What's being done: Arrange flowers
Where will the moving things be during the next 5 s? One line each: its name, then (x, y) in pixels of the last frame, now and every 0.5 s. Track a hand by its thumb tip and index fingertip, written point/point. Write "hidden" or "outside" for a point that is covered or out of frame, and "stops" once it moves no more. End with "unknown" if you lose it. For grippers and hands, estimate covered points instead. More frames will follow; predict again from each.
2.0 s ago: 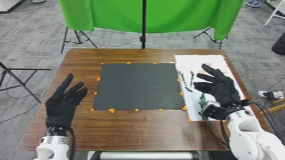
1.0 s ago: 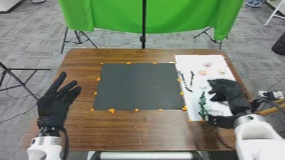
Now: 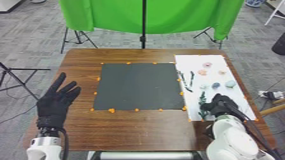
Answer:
green leafy sprig: (203, 106) (203, 106) hidden hidden hidden hidden hidden (117, 97) stops
left black-gloved robot hand: (80, 88)/(76, 82) (81, 89)/(76, 83) (79, 89)/(74, 83) (79, 89)/(74, 82) (80, 84)/(76, 77) (85, 72)/(81, 65) (90, 68)/(87, 62) (94, 68)/(90, 62) (86, 75)/(81, 68) (74, 87)/(70, 80) (74, 92)/(69, 86)
right black-gloved robot hand: (200, 107)/(212, 102) (193, 108)/(200, 100) (194, 111)/(198, 104) (186, 104)/(190, 97) (155, 94)/(159, 87) (114, 90)/(117, 84) (116, 96)/(118, 89) (112, 97)/(114, 89) (109, 97)/(117, 86) (153, 79)/(167, 70) (226, 86)/(242, 81)

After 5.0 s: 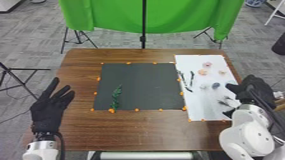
thin branching sprig with olive buds: (234, 107) (234, 107) (232, 106) (235, 104) (224, 92) (165, 99) (139, 97) (136, 96) stops
left black-gloved robot hand: (74, 92)/(69, 86) (77, 92)/(73, 85) (77, 91)/(73, 85) (78, 91)/(73, 85) (75, 90)/(70, 84) (74, 89)/(70, 83) (75, 89)/(71, 82) (77, 86)/(73, 80) (79, 85)/(75, 79) (79, 87)/(75, 81) (79, 89)/(75, 83)
right black-gloved robot hand: (226, 86)/(242, 81) (225, 109)/(239, 102) (232, 108)/(238, 104) (233, 107)/(238, 102) (226, 96)/(231, 91) (166, 99)/(169, 92) (140, 96)/(142, 89) (133, 96)/(136, 89) (130, 98)/(133, 90) (137, 81)/(146, 73) (173, 70)/(182, 65)

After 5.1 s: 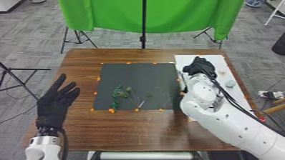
dark green forked sprig: (186, 81) (186, 81) (186, 81) (185, 80) (180, 79) (168, 86) (157, 96) stops
right black-gloved robot hand: (183, 70)/(192, 65) (180, 82)/(187, 77) (181, 82)/(186, 77) (185, 81)/(188, 76) (182, 78)/(186, 73) (170, 83)/(175, 79) (160, 96)/(165, 90) (170, 91)/(177, 83) (189, 81)/(199, 75) (192, 82)/(199, 77) (195, 84)/(199, 79)

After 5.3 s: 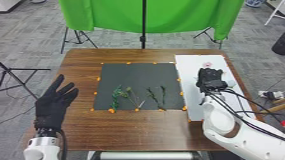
white six-petal flower: hidden hidden (98, 99) (99, 94) (106, 105) stops
left black-gloved robot hand: (77, 90)/(73, 84) (75, 82)/(71, 76) (73, 75)/(69, 68) (72, 69)/(67, 62) (73, 71)/(68, 64) (67, 85)/(62, 79) (75, 91)/(70, 85) (80, 94)/(75, 88) stops
right black-gloved robot hand: (197, 85)/(199, 80) (147, 90)/(147, 84) (98, 96)/(95, 89) (98, 92)/(95, 83) (102, 95)/(98, 84) (105, 81)/(110, 68) (170, 77)/(174, 67) (210, 82)/(214, 74) (213, 88)/(216, 82) (214, 88)/(217, 83) (213, 85)/(216, 80)

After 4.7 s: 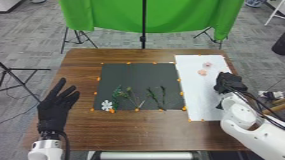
left black-gloved robot hand: (79, 93)/(75, 87) (78, 93)/(74, 86) (77, 92)/(73, 86) (76, 93)/(72, 86) (76, 93)/(72, 87) (76, 92)/(72, 87) (74, 92)/(70, 86) (77, 80)/(73, 73) (78, 76)/(74, 69) (79, 77)/(75, 70) (77, 83)/(73, 77)
right black-gloved robot hand: (214, 88)/(217, 83) (197, 80)/(199, 74) (179, 75)/(180, 68) (194, 83)/(197, 76) (207, 89)/(211, 82) (209, 88)/(212, 83) (152, 75)/(152, 68) (106, 81)/(102, 72) (109, 84)/(107, 75) (110, 85)/(109, 72) (123, 72)/(126, 60)

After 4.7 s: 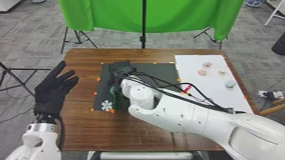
pale mint flower: (230, 84) (230, 84) hidden (230, 84) hidden hidden (157, 84) (132, 83) hidden (124, 92) (125, 92)
left black-gloved robot hand: (78, 78)/(74, 71) (77, 87)/(73, 81) (76, 94)/(72, 88) (76, 95)/(72, 89) (78, 96)/(73, 90) (77, 97)/(72, 91) (77, 97)/(72, 90) (79, 94)/(75, 87) (81, 92)/(76, 86) (81, 93)/(77, 87) (80, 95)/(76, 89)
right black-gloved robot hand: (109, 85)/(109, 69) (133, 64)/(137, 54) (187, 55)/(195, 47) (224, 82)/(234, 75) (226, 88)/(231, 83) (190, 88)/(193, 81) (157, 87)/(156, 80) (131, 86)/(130, 77) (121, 88)/(118, 80) (118, 91)/(118, 80) (127, 75)/(130, 66)

